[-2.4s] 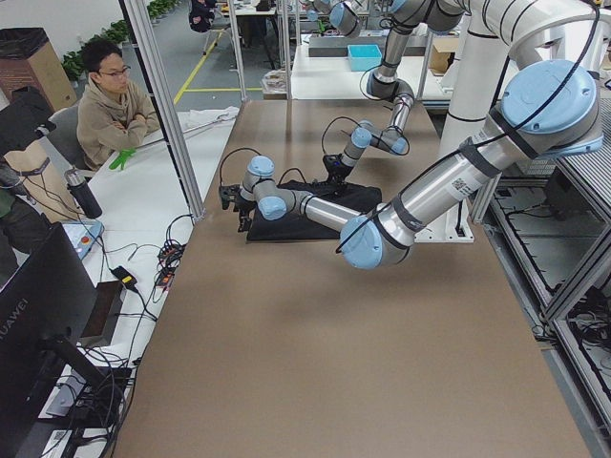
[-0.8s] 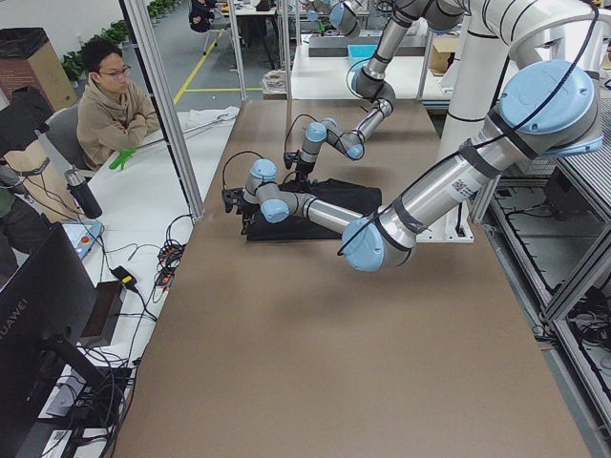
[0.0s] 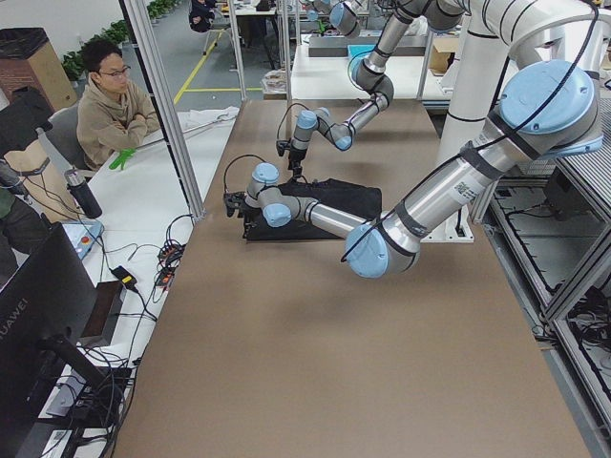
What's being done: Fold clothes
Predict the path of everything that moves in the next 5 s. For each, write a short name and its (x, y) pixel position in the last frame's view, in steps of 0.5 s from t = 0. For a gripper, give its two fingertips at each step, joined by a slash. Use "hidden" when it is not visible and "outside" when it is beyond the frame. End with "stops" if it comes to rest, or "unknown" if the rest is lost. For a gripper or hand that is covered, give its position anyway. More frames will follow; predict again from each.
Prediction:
left gripper: (243, 239)/(247, 236) (243, 236)/(247, 234) (244, 233)/(247, 231) (246, 229)/(250, 227) (251, 227)/(254, 226) (251, 227)/(254, 226) (252, 228)/(255, 227) (253, 228)/(256, 227) (253, 228)/(256, 227) (256, 227)/(259, 226) (259, 226)/(263, 225)
right gripper: (293, 181)/(297, 181) (320, 182)/(324, 182) (347, 183)/(350, 184) (368, 188)/(371, 189) (368, 190)/(372, 191) (366, 189)/(370, 190) (365, 188)/(368, 189) (364, 189)/(366, 190) (363, 191)/(366, 192) (365, 189)/(368, 190) (366, 186)/(370, 187)

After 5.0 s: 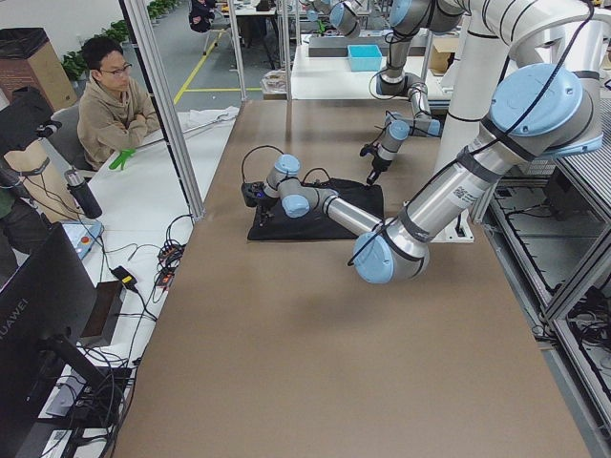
black shirt: (318, 211) (320, 211) (322, 211) (323, 211) (324, 211) (324, 211) (315, 209) (306, 207) (296, 205) (285, 204) (282, 203)
left gripper: (260, 226)/(264, 225) (299, 226)/(302, 227) (338, 227)/(341, 229) (377, 227)/(379, 231) (385, 227)/(387, 231) (389, 227)/(390, 231) (359, 215)/(361, 217) (327, 202)/(331, 203) (292, 207)/(296, 207) (254, 225)/(258, 226) (227, 265)/(231, 267)
right gripper: (367, 186)/(370, 187) (369, 186)/(373, 187) (372, 186)/(375, 187) (374, 186)/(378, 187) (374, 185)/(378, 186) (374, 184)/(378, 185) (351, 174)/(355, 175) (327, 164)/(331, 165) (299, 163)/(303, 164) (267, 169)/(272, 170) (259, 158)/(264, 158)

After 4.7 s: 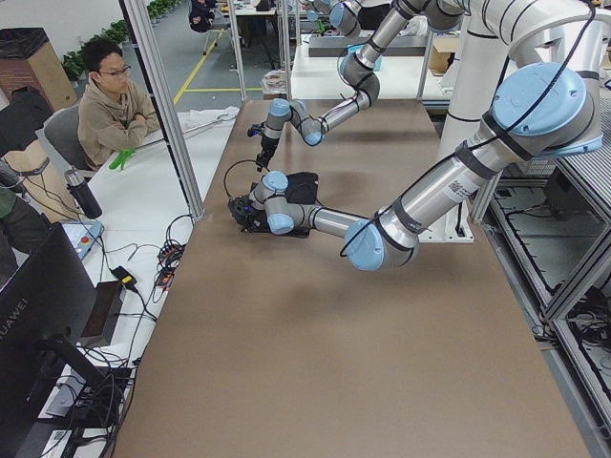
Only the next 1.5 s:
left gripper: (242, 231)/(245, 232) (219, 282)/(224, 284) (197, 333)/(202, 336) (175, 385)/(180, 388)
right gripper: (257, 171)/(262, 172) (260, 151)/(266, 152) (264, 132)/(270, 132) (267, 113)/(274, 112)

